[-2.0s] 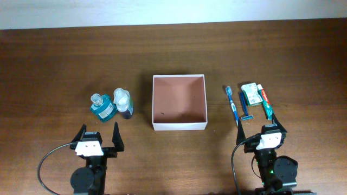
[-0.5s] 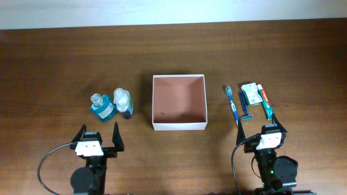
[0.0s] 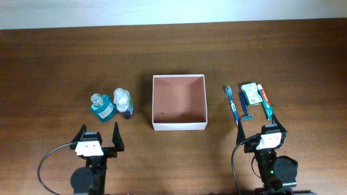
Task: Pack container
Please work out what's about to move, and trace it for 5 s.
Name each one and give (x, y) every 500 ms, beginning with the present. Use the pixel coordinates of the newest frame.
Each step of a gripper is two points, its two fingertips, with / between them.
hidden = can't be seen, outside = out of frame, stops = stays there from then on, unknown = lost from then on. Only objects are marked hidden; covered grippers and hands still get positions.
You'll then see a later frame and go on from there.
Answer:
robot's left gripper: (86, 125)/(115, 123) (86, 125)/(115, 123) (103, 120)/(131, 127) (85, 121)/(119, 128) (89, 104)/(120, 102) (78, 103)/(106, 97) (74, 99)/(99, 91) (82, 99)/(105, 92) (88, 99)/(103, 94) (90, 100)/(105, 94) (93, 101)/(106, 97)

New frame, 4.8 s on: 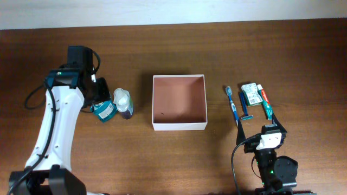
teal mouthwash bottle: (103, 108) (103, 108) (97, 105) (89, 100) (118, 94) (147, 87) (176, 81) (171, 79) (167, 77) stops
robot's left gripper: (91, 100)/(106, 96) (94, 101)/(105, 98) (90, 102)/(99, 99) (77, 91)/(86, 88) (71, 67)/(81, 63) (126, 62)/(136, 62) (165, 62)/(175, 65) (164, 59)/(173, 62) (164, 58)/(172, 60) (166, 59)/(174, 62) (162, 59)/(170, 62)

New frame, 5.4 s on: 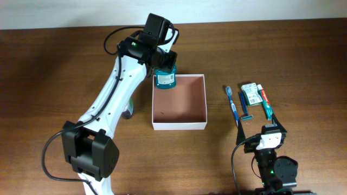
robot's left gripper: (163, 58)/(171, 61) (164, 60)/(171, 63) (162, 65)/(170, 67) (163, 64)/(170, 67) (162, 64)/(171, 68) (159, 63)/(174, 69) (155, 55)/(172, 60) (138, 79)/(155, 81) (114, 86)/(132, 86) (104, 87)/(130, 86) (108, 94)/(133, 92)

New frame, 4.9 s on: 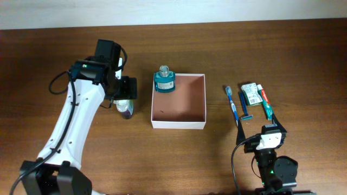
clear bottle with purple liquid: (124, 103) (124, 103) (124, 103) (125, 103) (123, 104) (132, 103) (144, 101) (156, 98) (162, 96) stops
robot's left gripper: (106, 94)/(133, 93) (111, 93)/(132, 92) (115, 96)/(129, 95) (118, 95)/(127, 95) (115, 94)/(124, 93) (113, 93)/(123, 92) (131, 81)/(141, 81) (149, 80)/(160, 80) (153, 78)/(163, 78) (158, 81)/(167, 81) (158, 82)/(168, 83)

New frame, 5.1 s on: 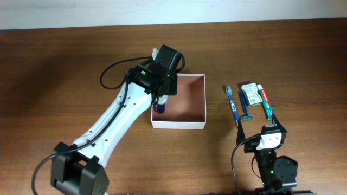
robot's left gripper: (159, 83)/(168, 83) (158, 82)/(167, 82) (156, 84)/(169, 84) (150, 79)/(165, 79) (99, 79)/(124, 72) (97, 89)/(97, 89) (119, 109)/(119, 109) (139, 108)/(139, 108) (140, 108)/(140, 108) (146, 111)/(146, 111) (148, 111)/(148, 111)

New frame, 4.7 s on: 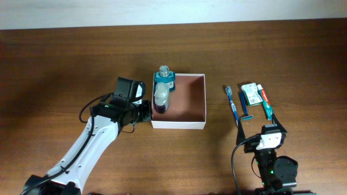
robot's left gripper: (148, 111)/(148, 111) (148, 112)/(148, 112) (149, 116)/(149, 116) (151, 116)/(151, 116) (148, 115)/(148, 115) (106, 113)/(129, 104) (98, 111)/(122, 102) stops
robot's right gripper: (240, 121)/(268, 116) (240, 121)/(268, 116) (240, 121)/(268, 116) (240, 121)/(268, 116) (240, 121)/(268, 116) (240, 121)/(268, 116) (240, 121)/(268, 116) (239, 121)/(268, 116) (236, 124)/(264, 116) (246, 103)/(278, 99) (240, 105)/(255, 102)

